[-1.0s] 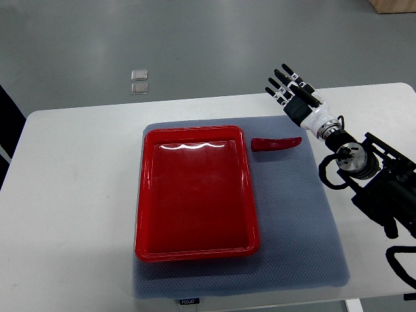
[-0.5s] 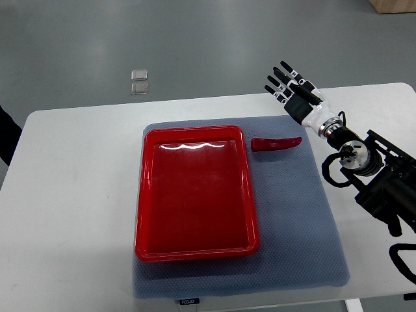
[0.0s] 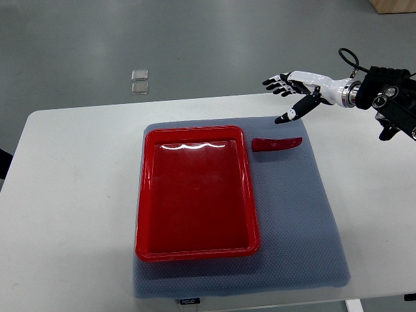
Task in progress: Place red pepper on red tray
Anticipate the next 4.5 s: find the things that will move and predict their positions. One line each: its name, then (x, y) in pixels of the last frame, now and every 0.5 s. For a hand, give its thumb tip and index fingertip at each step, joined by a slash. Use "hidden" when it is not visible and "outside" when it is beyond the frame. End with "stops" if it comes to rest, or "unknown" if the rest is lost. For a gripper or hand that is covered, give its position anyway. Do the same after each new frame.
red pepper: (275, 144) (275, 144) (274, 144) (274, 144) (261, 129) (227, 126) (184, 169) (188, 180) (192, 180) (193, 180)
white and black robot hand: (276, 121)/(263, 83) (273, 143)/(258, 105) (271, 154)/(256, 122) (270, 158)/(257, 136) (257, 142)/(245, 122) (225, 137)/(213, 119) (186, 178)/(170, 161) (198, 171)/(178, 147) (238, 104)/(226, 74) (279, 90)/(268, 62)

